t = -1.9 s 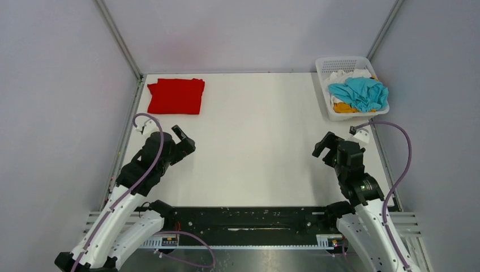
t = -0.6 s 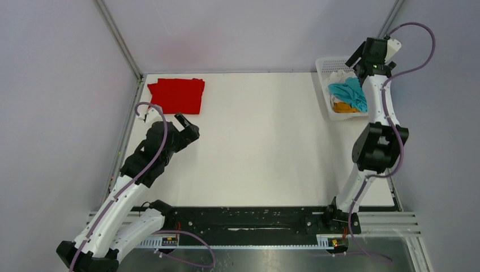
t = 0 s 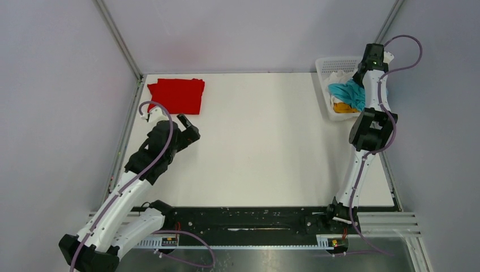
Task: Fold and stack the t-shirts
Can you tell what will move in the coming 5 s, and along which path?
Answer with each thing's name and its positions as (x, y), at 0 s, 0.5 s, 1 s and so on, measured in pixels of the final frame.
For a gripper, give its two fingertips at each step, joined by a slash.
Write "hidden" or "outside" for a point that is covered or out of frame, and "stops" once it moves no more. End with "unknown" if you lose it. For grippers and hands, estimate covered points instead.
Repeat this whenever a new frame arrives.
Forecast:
turquoise t-shirt: (360, 93) (353, 74) (276, 81) (259, 133) (252, 156) (252, 156) (252, 156) (252, 156) (249, 156) (252, 121) (240, 139)
robot's left gripper: (177, 139)/(196, 128) (174, 137)/(193, 126) (174, 144)/(193, 132) (177, 151)/(196, 140) (187, 170)/(206, 161) (193, 169)/(209, 161) (202, 164)/(205, 162) (203, 163)/(203, 163) (199, 157)/(199, 157) (171, 116)/(171, 116) (125, 118)/(125, 118)
robot's right gripper: (359, 82)/(361, 83) (357, 46)/(357, 46) (294, 33)/(294, 33) (287, 128)/(301, 133) (286, 121)/(306, 124) (275, 114)/(294, 114) (263, 108)/(282, 105) (261, 104)/(274, 101) (272, 108)/(272, 108) (314, 82)/(314, 82) (344, 107)/(344, 107)

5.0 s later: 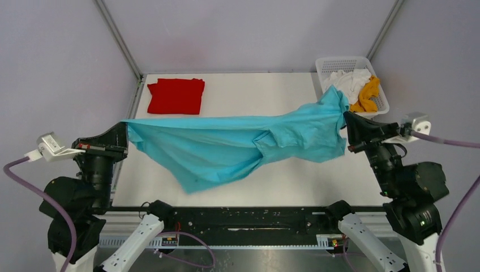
turquoise t-shirt: (239, 144) (241, 154) (247, 165) (247, 165) (247, 165) (247, 162) (244, 159) (244, 158) (245, 159) (245, 158) (245, 154)
robot's left gripper: (124, 119)/(124, 119) (143, 114)/(143, 114) (193, 139)/(193, 139) (197, 136)/(197, 136) (198, 136)/(198, 136) (194, 128)/(194, 128) (186, 120)/(186, 120) (189, 128)/(189, 128) stops
robot's right gripper: (346, 109)/(346, 109) (343, 120)/(343, 120) (305, 137)/(322, 142) (294, 146)/(312, 149) (289, 154)/(293, 155) (301, 138)/(302, 138) (305, 140)/(306, 140) (301, 149)/(304, 150) (300, 146)/(305, 146) (300, 140)/(304, 140) (303, 125)/(304, 125)

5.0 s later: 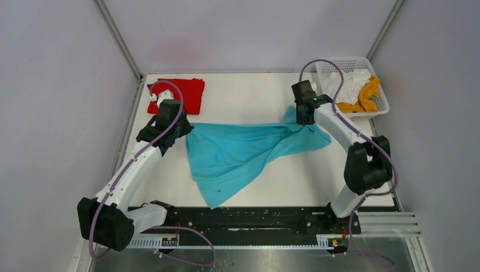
turquoise t-shirt: (245, 153) (255, 151) (246, 169) (246, 169) (246, 169) (246, 168) (247, 158) (250, 135) (245, 181) (245, 185) (245, 185)
robot's left gripper: (188, 124)/(188, 124) (156, 100)/(156, 100) (190, 128)/(190, 128) (189, 126)/(189, 126) (190, 128)/(190, 128) (190, 128)/(190, 128) (177, 121)/(177, 121) (130, 115)/(130, 115) (183, 128)/(183, 128) (188, 138)/(188, 138) (189, 136)/(189, 136)
robot's right gripper: (306, 122)/(307, 122) (347, 113)/(349, 113) (304, 152)/(328, 153) (285, 148)/(305, 153) (284, 155)/(298, 163) (290, 156)/(290, 157) (310, 131)/(310, 131) (363, 124)/(363, 124) (317, 148)/(321, 150) (286, 155)/(306, 144) (294, 164)/(303, 146)

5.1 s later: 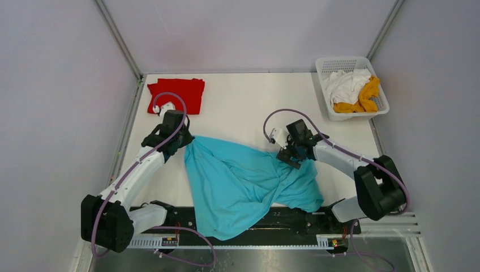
turquoise t-shirt: (245, 185) (243, 173) (241, 159) (240, 140) (254, 186) (246, 169) (250, 144) (249, 144) (249, 142) (252, 134) (256, 128)
robot's left gripper: (189, 136)/(189, 136) (188, 135)/(188, 135) (179, 117)/(179, 117) (134, 102)/(134, 102) (119, 106)/(119, 106) (190, 102)/(190, 102) (196, 95)/(212, 88) (193, 106)/(211, 97) (186, 152)/(204, 142) (175, 154)/(192, 141) (177, 174)/(191, 162)
robot's right gripper: (294, 162)/(302, 144) (298, 150)/(298, 150) (322, 120)/(322, 120) (364, 119)/(364, 119) (371, 123)/(371, 123) (316, 100)/(316, 100) (289, 90)/(300, 74) (294, 86)/(315, 87) (276, 161)/(294, 165) (285, 125)/(300, 135) (301, 119)/(319, 128)

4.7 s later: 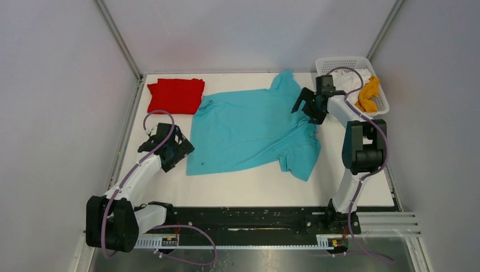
turquoise t-shirt: (256, 128) (256, 128) (256, 128) (256, 128) (256, 128) (256, 128) (256, 128) (260, 122) (263, 123) (262, 145) (255, 163)
robot's left gripper: (175, 165)/(191, 151) (182, 177)/(194, 167) (186, 172)/(194, 167) (193, 169)/(193, 169) (192, 168)/(192, 168) (192, 168)/(192, 168) (192, 167)/(192, 167) (192, 144)/(192, 144) (160, 95)/(160, 95) (115, 102)/(115, 102) (160, 93)/(160, 93)
robot's right gripper: (292, 111)/(308, 121) (307, 133)/(325, 143) (311, 134)/(330, 144) (315, 139)/(334, 149) (305, 170)/(322, 176) (301, 176)/(311, 179) (303, 176)/(305, 177) (314, 142)/(314, 142) (374, 97)/(374, 97) (443, 102)/(443, 102) (377, 92)/(377, 92)

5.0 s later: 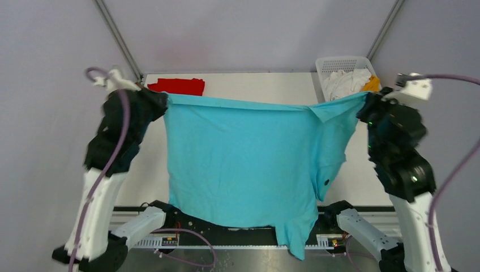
turquoise t-shirt: (255, 162) (261, 159) (259, 156) (259, 156) (259, 156) (256, 165) (255, 173) (256, 174) (256, 172) stops
robot's left gripper: (165, 94)/(165, 94) (190, 106)/(190, 106) (192, 90)/(206, 81) (207, 104)/(225, 95) (203, 146)/(221, 139) (196, 170)/(214, 161) (201, 153)/(220, 144) (212, 155)/(231, 148) (212, 156)/(231, 149) (212, 156)/(231, 149) (213, 150)/(232, 143)
robot's right gripper: (370, 93)/(370, 93) (324, 101)/(324, 101) (311, 89)/(315, 90) (291, 99)/(309, 106) (273, 136)/(291, 141) (278, 154)/(295, 160) (279, 144)/(297, 150) (275, 128)/(292, 137) (276, 131)/(293, 140) (259, 90)/(273, 100) (267, 104)/(282, 111)

